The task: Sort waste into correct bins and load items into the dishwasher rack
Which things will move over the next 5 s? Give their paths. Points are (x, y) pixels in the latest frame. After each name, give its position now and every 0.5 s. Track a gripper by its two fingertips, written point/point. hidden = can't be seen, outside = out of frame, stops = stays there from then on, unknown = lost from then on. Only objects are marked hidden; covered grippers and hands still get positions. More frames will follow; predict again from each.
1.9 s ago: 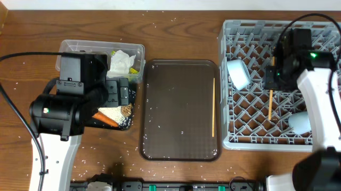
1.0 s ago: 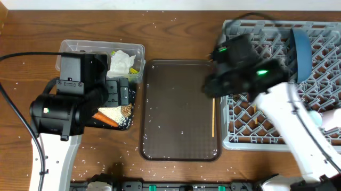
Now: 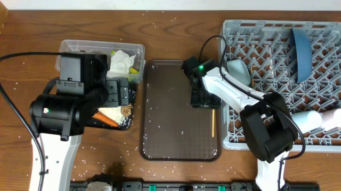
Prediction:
wooden chopstick: (214, 107) (215, 108) (215, 108) (215, 108) (215, 108) (215, 108) (215, 108) (206, 107) (203, 90) (242, 74) (271, 80)
robot's right gripper: (200, 107)/(211, 108) (205, 111)/(205, 111) (200, 111)/(207, 111) (204, 107)/(216, 107) (206, 108)/(214, 108) (206, 108)/(215, 108) (204, 114)/(215, 113) (199, 110)/(205, 110) (201, 110)/(201, 110) (243, 72)/(243, 72) (275, 81)/(275, 81)

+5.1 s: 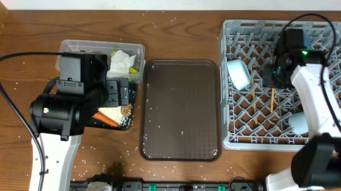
wooden chopstick: (274, 82) (255, 94) stops
robot's left gripper: (94, 87)/(125, 87) (94, 87)/(125, 87) (94, 87)/(125, 87) (94, 87)/(125, 87) (94, 87)/(125, 87) (94, 87)/(125, 87) (94, 87)/(125, 87) (94, 87)/(125, 87) (94, 87)/(125, 87) (88, 70)/(122, 70) (97, 82)/(129, 87)
robot's right gripper: (273, 83)/(273, 83) (260, 79)/(277, 81) (236, 93)/(265, 86) (260, 125)/(297, 118) (272, 125)/(314, 119) (244, 120)/(275, 111) (239, 117)/(268, 107) stops

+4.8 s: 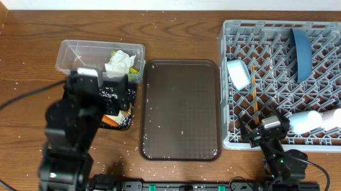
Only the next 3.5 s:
robot's left gripper: (92, 72)/(125, 76) (99, 94)/(130, 100) (104, 103)/(133, 108) (106, 105)/(134, 110) stops

